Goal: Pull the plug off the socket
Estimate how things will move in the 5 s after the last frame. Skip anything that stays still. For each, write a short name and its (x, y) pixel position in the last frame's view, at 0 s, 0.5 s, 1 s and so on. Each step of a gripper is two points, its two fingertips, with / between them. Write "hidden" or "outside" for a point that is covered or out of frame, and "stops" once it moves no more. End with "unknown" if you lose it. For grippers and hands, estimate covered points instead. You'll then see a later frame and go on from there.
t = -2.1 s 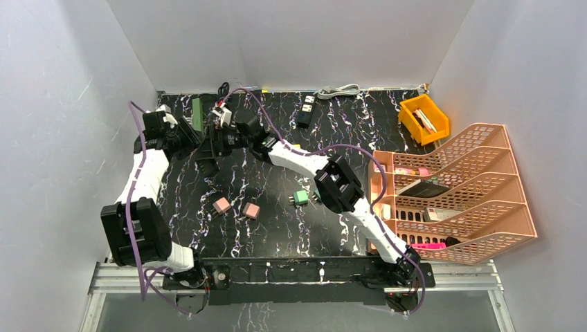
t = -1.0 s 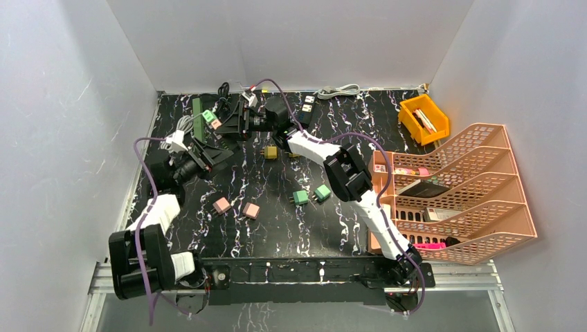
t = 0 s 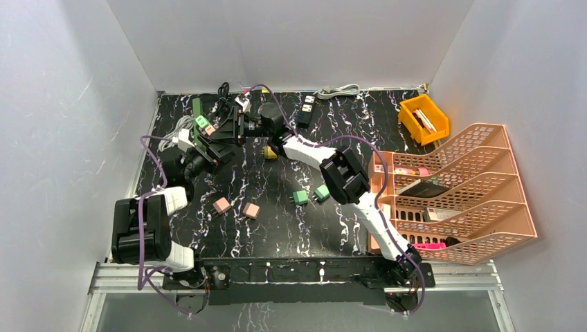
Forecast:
pink plug: (209, 129) (214, 127) hidden hidden hidden hidden hidden (227, 131) (242, 150) (239, 182) (238, 189)
green plug: (202, 122) (210, 116) (220, 121) hidden hidden hidden (216, 128) (215, 132) (213, 133) stops
robot's left gripper: (231, 156)/(236, 145) (231, 149)/(232, 145) (230, 157)/(233, 154) (229, 161)/(232, 157) (228, 161)/(231, 157) (227, 162)/(230, 157) (226, 163)/(230, 158) (226, 165)/(229, 160) (222, 165)/(225, 161) stops
robot's right gripper: (209, 138)/(215, 143) (212, 137)/(216, 142) (216, 140)/(230, 138) (219, 137)/(230, 133) (215, 141)/(224, 137) (215, 149)/(224, 145) (219, 149)/(225, 146) (227, 137)/(233, 135) (249, 170)/(253, 167) (241, 198)/(245, 196) (234, 192)/(247, 182)

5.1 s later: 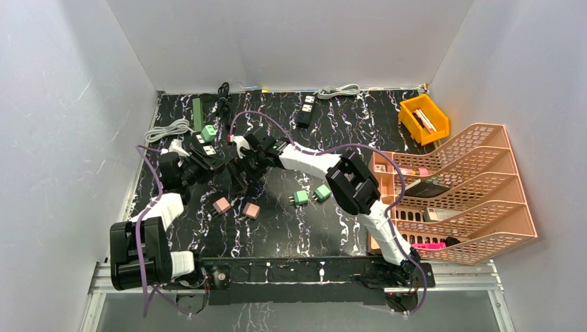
black power strip: (206, 149) (205, 149) (205, 149) (208, 150) (214, 150) (217, 151) (217, 153) (219, 154) (207, 154) stops
green plug: (208, 133) (207, 132) (207, 132) (210, 132) (216, 133) (220, 135) (220, 137) (223, 139) (213, 148) (265, 162) (307, 173)
coiled grey cable: (167, 131) (167, 131) (167, 131) (170, 133) (174, 138) (176, 142) (176, 143) (180, 141) (166, 139) (156, 137) (155, 135)
robot's left gripper: (220, 165)/(223, 160) (219, 164)/(223, 160) (219, 165)/(223, 160) (220, 165)/(224, 161) (225, 166)/(229, 162) (228, 166)/(232, 162) (228, 170)/(232, 167) (227, 169)/(231, 166) (213, 171)/(217, 166) (214, 169)/(217, 164) (207, 177)/(218, 160)
robot's right gripper: (233, 193)/(246, 182) (236, 190)/(246, 182) (231, 196)/(241, 188) (226, 144)/(241, 135) (212, 134)/(227, 129) (215, 129)/(218, 128) (219, 133)/(223, 133) (219, 132)/(223, 130) (205, 146)/(209, 143) (291, 160)/(295, 160) (302, 170)/(306, 170)

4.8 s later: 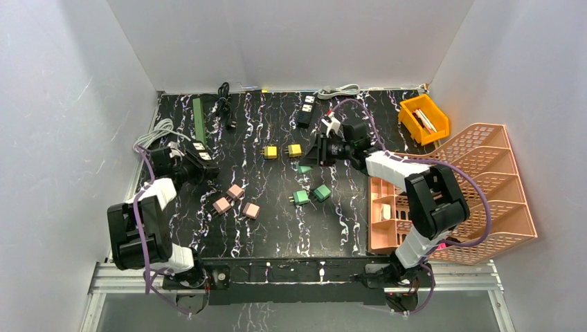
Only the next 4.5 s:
black power strip: (202, 155) (207, 160) (209, 160) (211, 160) (213, 160) (198, 130) (191, 140) (184, 155) hidden hidden
green plug: (305, 168) (309, 178) (312, 182) stops
long green power strip: (198, 122) (198, 122) (198, 122) (198, 122) (198, 122) (210, 122) (214, 122) (199, 123) (194, 124) (194, 124)
coiled grey cable: (154, 135) (156, 135) (159, 131) (149, 139) (152, 137) (171, 136) (214, 124) (223, 124) (219, 127) (219, 127)
robot's left gripper: (215, 172)/(218, 166) (202, 172)/(215, 154) (187, 169)/(204, 151) (202, 172)/(219, 156) (210, 171)/(224, 163) (199, 140)/(206, 137) (198, 139)/(204, 137) (179, 158)/(186, 155) (168, 158)/(190, 148) (204, 130)/(228, 132)
robot's right gripper: (299, 163)/(303, 163) (303, 173)/(307, 173) (305, 177)/(314, 177) (308, 160)/(324, 158) (314, 147)/(334, 144) (316, 147)/(336, 144) (316, 147)/(336, 144) (313, 153)/(332, 151) (314, 155)/(333, 153) (338, 138)/(361, 142)

